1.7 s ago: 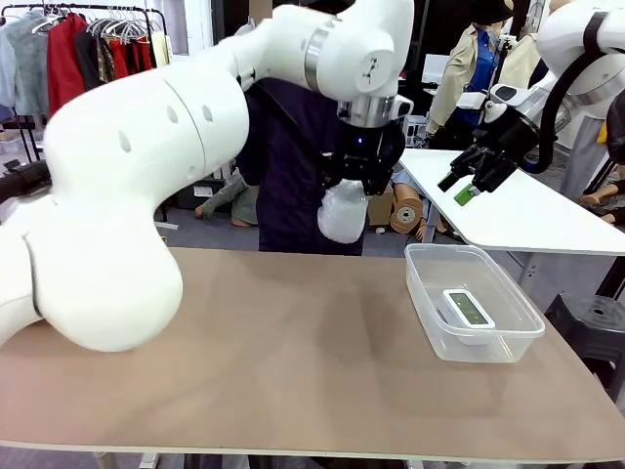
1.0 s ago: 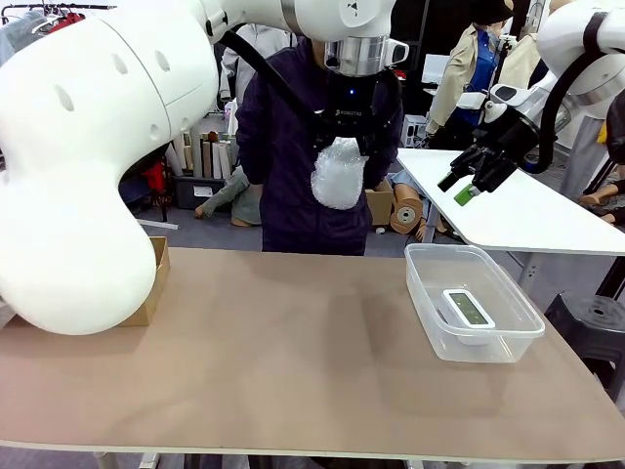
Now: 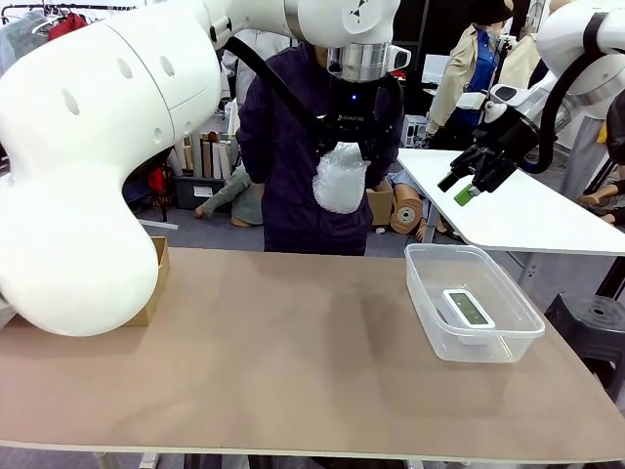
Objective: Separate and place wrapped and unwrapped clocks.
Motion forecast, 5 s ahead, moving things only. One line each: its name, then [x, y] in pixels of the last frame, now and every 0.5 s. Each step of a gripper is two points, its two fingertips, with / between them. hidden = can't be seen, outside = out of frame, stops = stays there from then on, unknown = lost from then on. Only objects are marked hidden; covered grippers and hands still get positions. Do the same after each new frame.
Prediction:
bubble-wrapped clock: [341, 178] [334, 164] [305, 144] [234, 151] [161, 150] [125, 163] [127, 166] [129, 170] [94, 177] [55, 197] [69, 208]
robot's left gripper: [357, 175]/[331, 173] [359, 175]/[332, 173] [339, 151]/[307, 153] [267, 173]/[233, 169] [187, 158]/[153, 151] [148, 162]/[115, 155] [152, 165]/[119, 159] [152, 169]/[119, 163] [114, 175]/[83, 173] [78, 197]/[48, 195] [96, 212]/[69, 210]

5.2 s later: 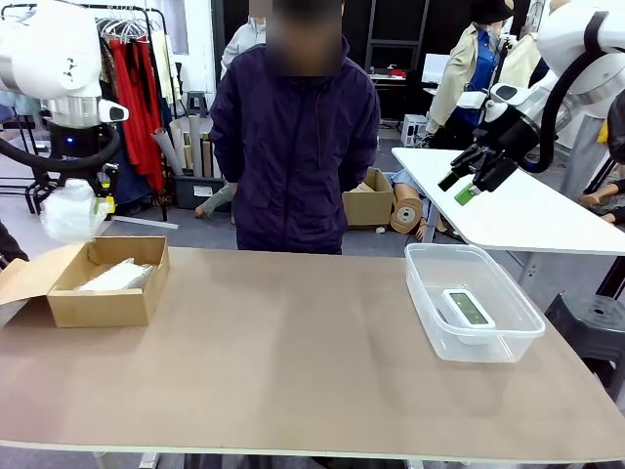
bubble-wrapped clock: [74, 212] [74, 218] [77, 234] [84, 249] [91, 259] [93, 261] [95, 259] stops
robot's left gripper: [95, 213]/[68, 211] [94, 217]/[67, 214] [94, 234]/[70, 229] [100, 247]/[79, 242] [110, 258]/[89, 253] [109, 262]/[87, 256] [121, 258]/[85, 247] [124, 242]/[86, 229] stops

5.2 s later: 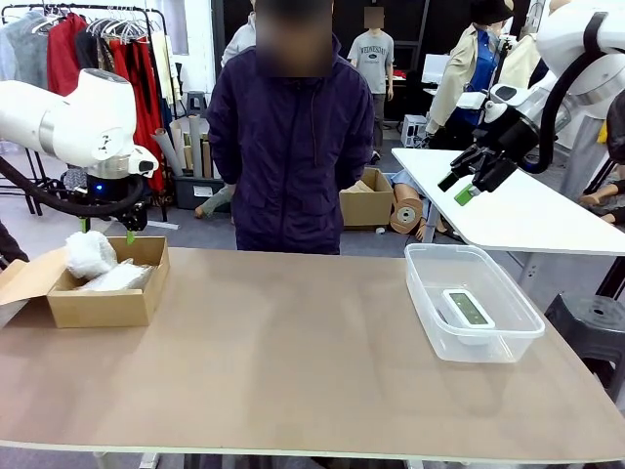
robot's left gripper: [128, 242]/[88, 231] [128, 242]/[88, 231] [127, 238]/[92, 227] [109, 205]/[97, 194] [110, 186]/[117, 171] [109, 175]/[127, 155] [122, 168]/[136, 149] stops

